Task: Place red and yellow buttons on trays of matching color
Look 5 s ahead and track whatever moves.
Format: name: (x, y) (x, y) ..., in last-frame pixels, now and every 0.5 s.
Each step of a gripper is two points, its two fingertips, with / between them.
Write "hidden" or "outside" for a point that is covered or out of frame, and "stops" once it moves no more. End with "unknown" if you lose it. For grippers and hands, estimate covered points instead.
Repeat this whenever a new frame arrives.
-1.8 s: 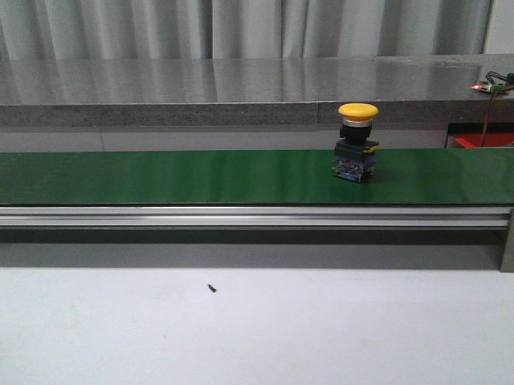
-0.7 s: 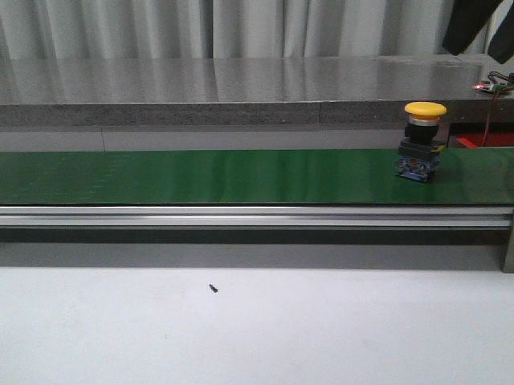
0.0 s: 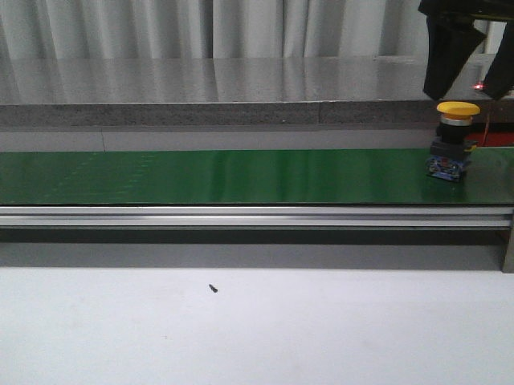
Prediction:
yellow push button: (453, 141) (478, 140) (499, 126) hidden hidden hidden hidden hidden hidden hidden hidden
robot's right gripper: (444, 95)/(493, 96) (455, 130)/(492, 128) (483, 114)/(512, 113) outside outside stops

